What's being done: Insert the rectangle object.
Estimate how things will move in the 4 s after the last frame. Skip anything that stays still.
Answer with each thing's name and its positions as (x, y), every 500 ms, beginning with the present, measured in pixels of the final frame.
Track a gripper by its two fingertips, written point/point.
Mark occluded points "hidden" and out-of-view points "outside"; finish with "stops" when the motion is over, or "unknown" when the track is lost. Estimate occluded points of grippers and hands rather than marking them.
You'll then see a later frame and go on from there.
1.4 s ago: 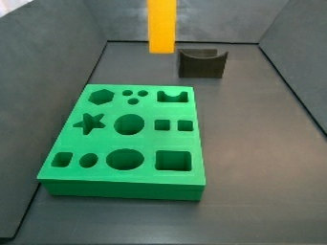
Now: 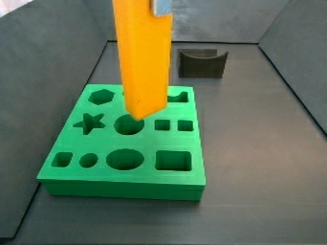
orange rectangular block: (145, 53) (152, 64) (160, 74) (167, 85) (172, 96) (177, 108) (176, 117) (167, 123) (167, 147)
green shape-sorting board: (128, 141) (128, 141) (128, 141) (128, 141) (128, 141) (128, 141) (126, 141) (122, 142) (121, 143)
robot gripper: (162, 15)/(134, 4) (167, 35)/(147, 22) (172, 54)/(160, 40) (176, 73)/(174, 58) (181, 86)/(179, 71) (186, 99)/(184, 84) (184, 110)/(182, 94) (172, 115)/(172, 100) (171, 144)/(171, 128)

